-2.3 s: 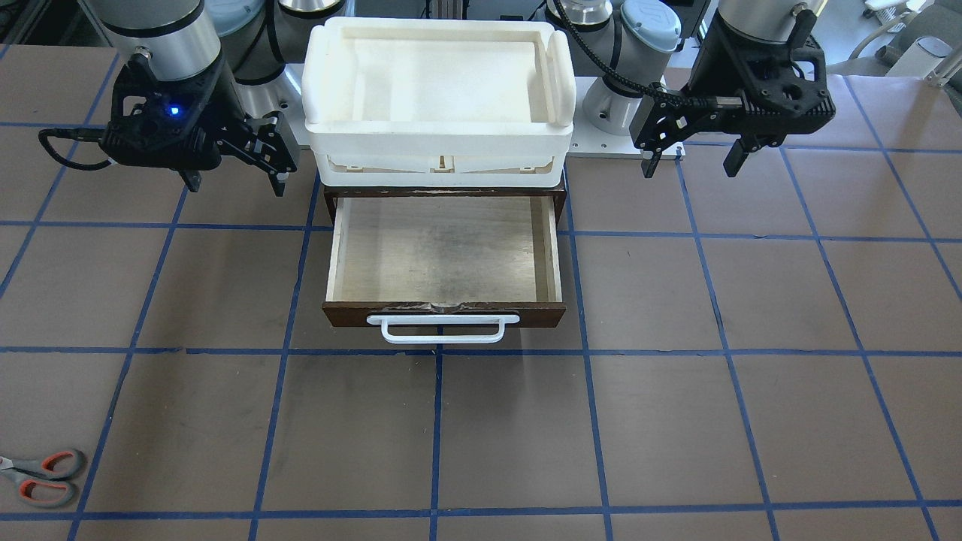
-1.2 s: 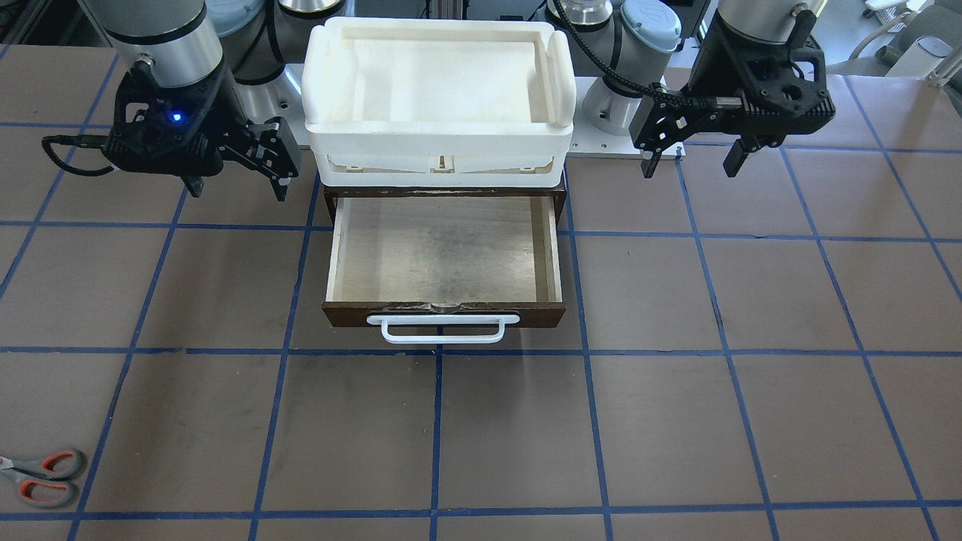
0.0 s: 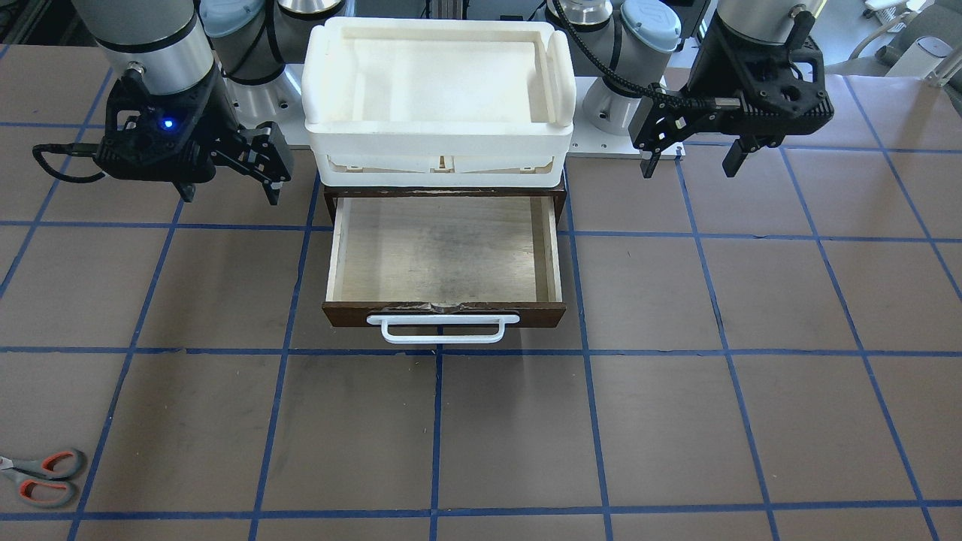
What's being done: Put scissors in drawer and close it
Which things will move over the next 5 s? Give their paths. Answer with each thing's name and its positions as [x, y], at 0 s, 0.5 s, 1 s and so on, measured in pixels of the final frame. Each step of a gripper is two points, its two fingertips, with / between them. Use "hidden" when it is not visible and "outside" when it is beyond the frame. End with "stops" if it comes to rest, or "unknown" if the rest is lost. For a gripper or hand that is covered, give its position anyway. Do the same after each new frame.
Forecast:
robot's right gripper: [294, 198]/[226, 197] [221, 228]/[152, 239] [153, 281]/[84, 309] [123, 320]/[67, 361] [109, 356]/[63, 403] [110, 375]/[70, 425] [108, 388]/[68, 437] [116, 390]/[78, 437] [117, 391]/[83, 435] [118, 394]/[86, 435] [115, 398]/[91, 428]

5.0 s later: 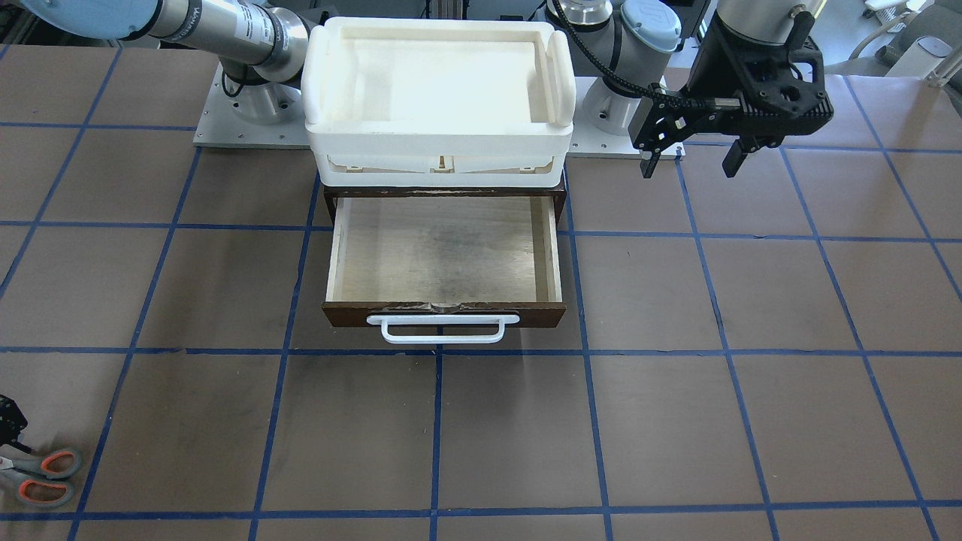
orange and grey scissors: [24, 475] [21, 468] [40, 450] [99, 408] [158, 366] [284, 316] [420, 265] [445, 255] [448, 267] [448, 280] [448, 280]
robot's right gripper: [116, 397]/[90, 430] [106, 403]/[96, 416] [97, 395]/[87, 409] [101, 377]/[90, 393] [173, 338]/[163, 356] [308, 290]/[301, 308] [416, 244]/[412, 260] [450, 226]/[448, 242] [453, 231]/[452, 247] [452, 221]/[446, 264] [419, 229]/[375, 277]

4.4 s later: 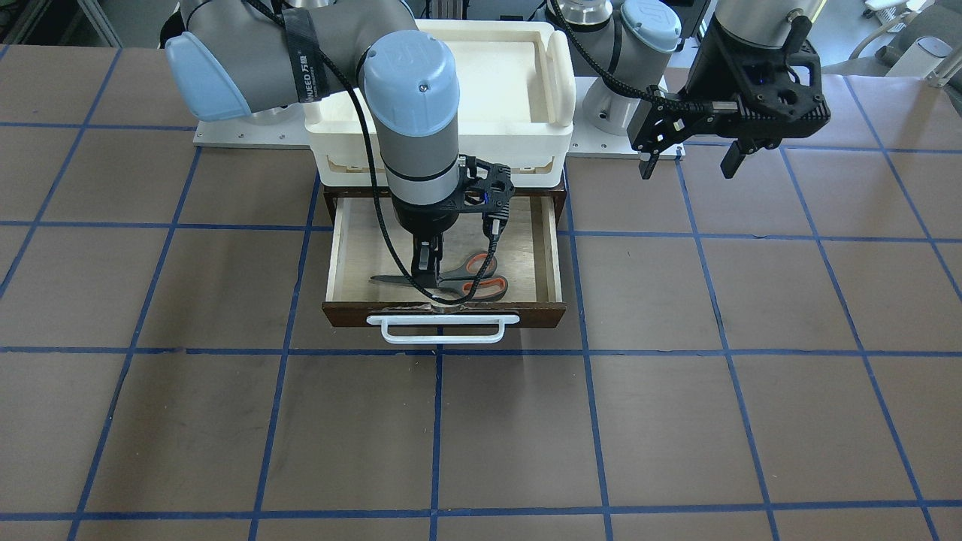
orange and grey scissors: [448, 280] [448, 280] [448, 280] [448, 280] [448, 280] [448, 280] [448, 280] [448, 278] [448, 264] [448, 259] [448, 243]
wooden drawer with white handle: [443, 264] [443, 264] [443, 264] [443, 264] [443, 264] [443, 264] [443, 264] [444, 263] [446, 252] [446, 248] [448, 239]
robot's left gripper: [729, 164]/[649, 168] [730, 164]/[650, 168] [718, 182]/[640, 190] [646, 240]/[573, 248] [552, 296]/[486, 303] [507, 336]/[446, 344] [494, 350]/[437, 357] [496, 340]/[442, 347] [498, 316]/[445, 323] [499, 310]/[445, 317] [506, 284]/[451, 292]
robot's right gripper: [453, 223]/[448, 261] [430, 223]/[394, 275] [363, 242]/[297, 270] [309, 243]/[238, 258] [302, 232]/[232, 238] [304, 232]/[234, 238] [304, 233]/[234, 238] [301, 229]/[230, 234] stops

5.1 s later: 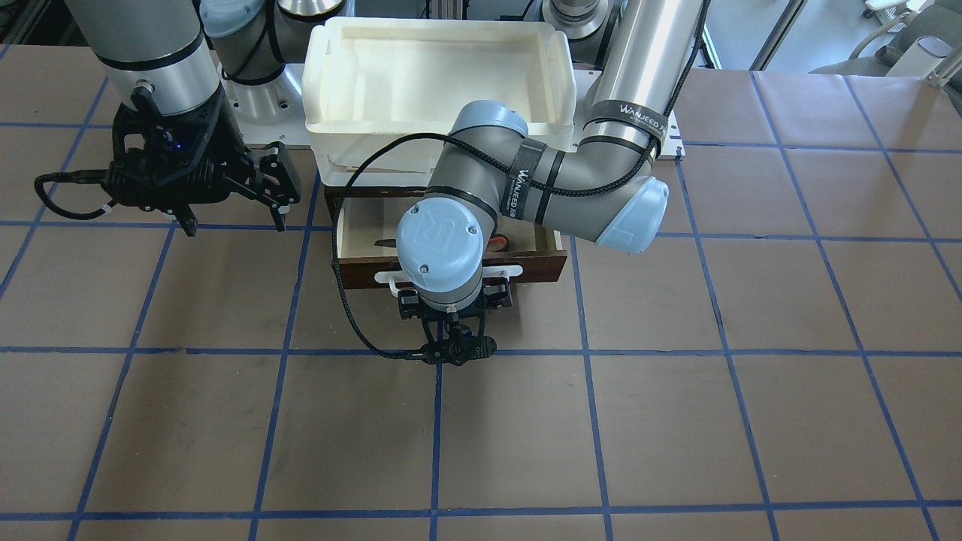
robot's left gripper: [506, 280]/[452, 288] [505, 261]/[451, 267] [509, 238]/[457, 245] [514, 220]/[462, 227] [517, 214]/[465, 221] [515, 231]/[459, 238] [520, 228]/[455, 235] [525, 200]/[455, 206] [548, 173]/[477, 178] [614, 153]/[540, 160] [673, 146]/[596, 152]

